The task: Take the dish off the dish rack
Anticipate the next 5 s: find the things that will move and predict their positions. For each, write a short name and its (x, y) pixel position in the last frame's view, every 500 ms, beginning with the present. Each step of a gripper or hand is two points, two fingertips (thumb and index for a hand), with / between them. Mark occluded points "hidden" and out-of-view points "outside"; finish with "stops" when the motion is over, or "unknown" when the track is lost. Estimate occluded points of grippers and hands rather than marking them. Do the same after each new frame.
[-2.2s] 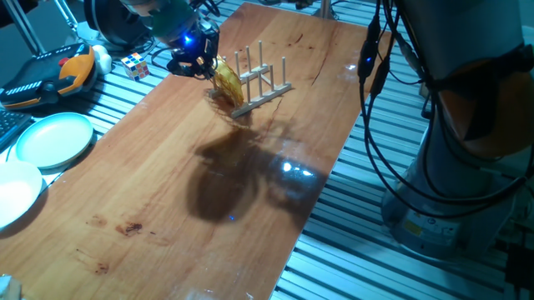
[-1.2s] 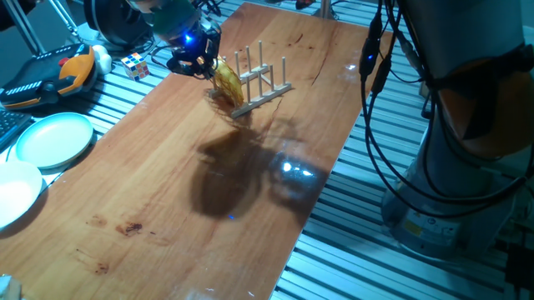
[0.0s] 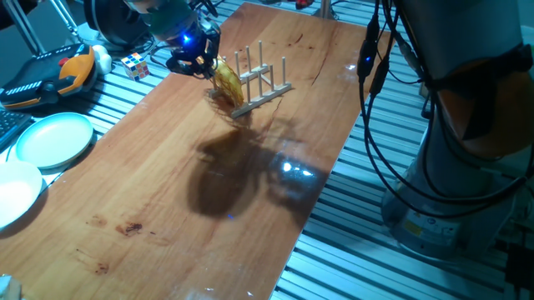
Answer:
yellow woven wicker dish: (224, 81) (224, 82) (224, 83) (224, 83) (225, 83) (226, 83) (224, 87) (220, 88) (217, 88) (216, 88) (214, 85)
wooden dish rack: (252, 83) (252, 83) (252, 83) (252, 83) (252, 83) (252, 83) (245, 88) (240, 89) stops
gripper: (208, 73)/(208, 73) (206, 73)/(208, 72) (201, 77)/(217, 69) (205, 79)/(222, 72) (209, 81)/(226, 75) (213, 80)/(229, 74) (219, 78)/(225, 76) (219, 78)/(221, 77) (218, 77)/(220, 76) (217, 76)/(219, 75) (213, 72)/(215, 71)

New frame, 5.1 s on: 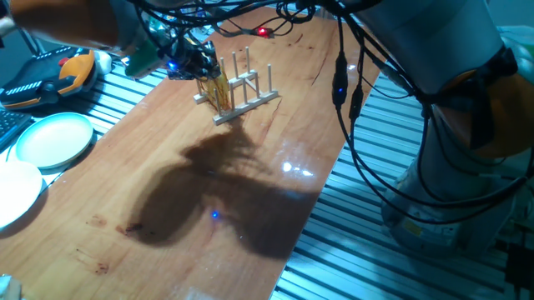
yellow woven wicker dish: (214, 84) (212, 79) (211, 73) (209, 67) (209, 66) (208, 63) (206, 61) (204, 60) (195, 66) (187, 71) (177, 86)
gripper: (213, 73)/(215, 72) (210, 69)/(212, 68) (208, 63)/(210, 61) (208, 56)/(209, 55) (209, 53)/(211, 52) (209, 53)/(211, 52) (209, 53)/(211, 52) (208, 45)/(209, 44) (208, 38)/(210, 37) (202, 41)/(204, 40) (190, 63)/(192, 62)

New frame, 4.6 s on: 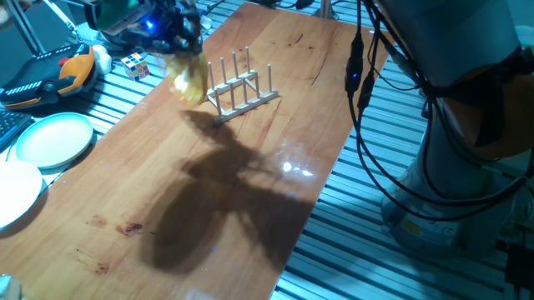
yellow woven wicker dish: (185, 73) (175, 89) (166, 105) (160, 111) (158, 115) (158, 117) (157, 119) (154, 121) (143, 132) (138, 141) (139, 144)
human hand: outside outside (25, 13)/(30, 4) (26, 16)/(31, 7) (29, 19)/(34, 9) (33, 21)/(38, 12) (36, 23)/(41, 14) (40, 25)/(45, 16) (35, 27)/(39, 19) (31, 30)/(36, 21) (29, 31)/(34, 22)
gripper: (195, 50)/(197, 49) (188, 72)/(190, 71) (186, 82)/(188, 81) (184, 88)/(186, 87) (183, 94)/(185, 93) (183, 96)/(185, 95) (184, 96)/(185, 95) (183, 97)/(185, 96) (171, 110)/(173, 109) (166, 119)/(168, 118) (168, 122)/(170, 121)

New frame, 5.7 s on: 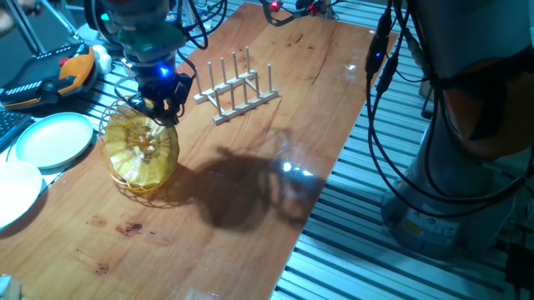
yellow woven wicker dish: (139, 146) (141, 148) (140, 150) (137, 157) (135, 163) (136, 164) (137, 166) (139, 167) stops
human hand: (29, 13)/(36, 5) outside outside outside (32, 12)/(41, 4) (35, 13)/(44, 5) (37, 14)/(46, 6) (38, 15)/(48, 7) outside outside outside
gripper: (167, 122)/(169, 121) (168, 122)/(170, 121) (169, 124)/(171, 123) (166, 136)/(167, 135) (164, 140)/(166, 139) (165, 144)/(167, 143) (160, 147)/(173, 142) (161, 148)/(176, 142) (168, 138)/(178, 132) (185, 116)/(185, 116) (189, 107)/(189, 107)

